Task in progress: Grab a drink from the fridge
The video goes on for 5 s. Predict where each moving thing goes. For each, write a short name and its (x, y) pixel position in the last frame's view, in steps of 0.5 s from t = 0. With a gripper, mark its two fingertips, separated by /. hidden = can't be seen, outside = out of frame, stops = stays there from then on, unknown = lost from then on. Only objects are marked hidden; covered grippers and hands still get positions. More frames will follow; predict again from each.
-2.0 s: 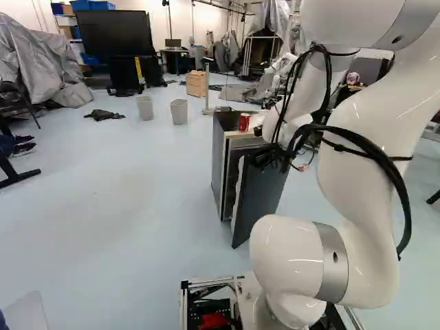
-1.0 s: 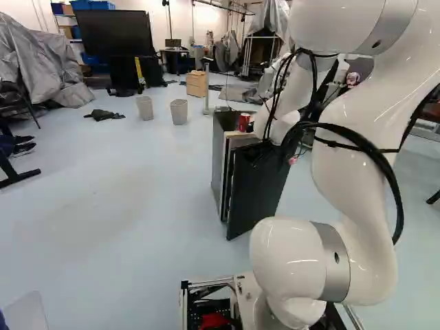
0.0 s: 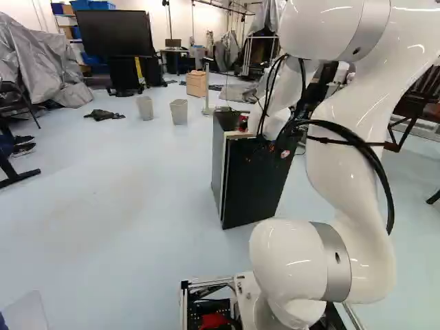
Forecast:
robot's right gripper: (248, 159)/(268, 149) (247, 158)/(267, 148) (247, 157)/(267, 148) (247, 157)/(266, 148) (249, 162)/(270, 152) (245, 162)/(269, 156) (240, 153)/(266, 149) (240, 141)/(267, 139) (248, 129)/(276, 130) (249, 127)/(277, 129) (237, 132)/(263, 131)

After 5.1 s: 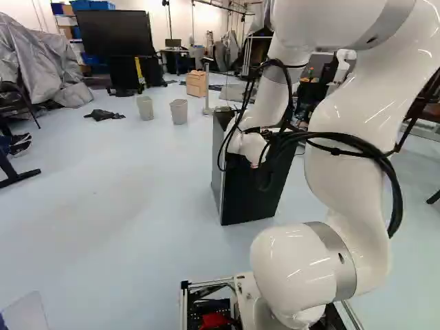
robot's right gripper: (235, 133)/(261, 131) (233, 131)/(258, 129) (232, 126)/(257, 124) (232, 122)/(256, 120) (232, 121)/(256, 122) (232, 120)/(256, 123) (231, 119)/(254, 121) (231, 118)/(253, 120) (237, 117)/(247, 118) (238, 111)/(247, 112) (238, 109)/(248, 110)

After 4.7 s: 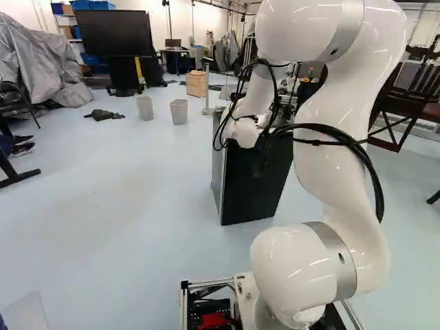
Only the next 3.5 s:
red soda can: hidden hidden hidden hidden hidden (241, 142) (243, 151) (243, 152)
robot's right gripper: (238, 109)/(248, 110) (238, 109)/(248, 110) (238, 111)/(247, 112) (237, 116)/(247, 117) (236, 127)/(247, 127) (236, 138)/(247, 138) (236, 145)/(247, 145) (236, 147)/(247, 146)

